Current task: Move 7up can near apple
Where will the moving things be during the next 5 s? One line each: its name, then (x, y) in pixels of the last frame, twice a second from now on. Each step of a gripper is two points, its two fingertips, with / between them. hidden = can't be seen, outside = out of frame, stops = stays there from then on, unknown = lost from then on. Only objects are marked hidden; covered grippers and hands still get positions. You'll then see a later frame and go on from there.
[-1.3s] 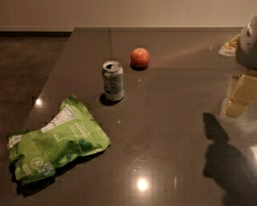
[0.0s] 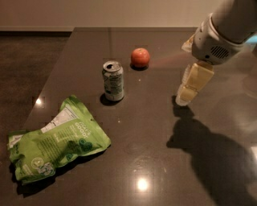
7up soda can: (113, 81) (113, 81) (113, 81) (113, 81) (113, 81) (113, 81) (116, 78) (122, 73) (127, 68) (133, 64) (138, 62)
robot gripper with yellow fingers: (181, 103)/(184, 48) (155, 100)/(167, 50) (130, 96)/(151, 51) (114, 97)/(137, 55) (103, 97)/(126, 58) (103, 91)/(120, 64) (108, 81)/(117, 68) (114, 76)/(123, 63) (120, 70)/(128, 58) (126, 67)/(134, 55) (132, 64)/(139, 52)

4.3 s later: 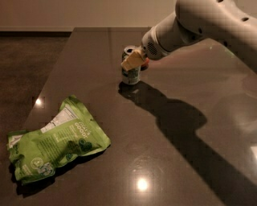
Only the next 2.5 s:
7up soda can: (131, 65) (136, 62) (141, 61) (145, 61) (149, 60) (151, 59)
robot gripper with yellow fingers: (124, 68)/(132, 56) (130, 65)/(137, 53) (135, 63)/(142, 52) (139, 63)/(145, 52) (143, 62)/(149, 51) (145, 61)/(151, 50)

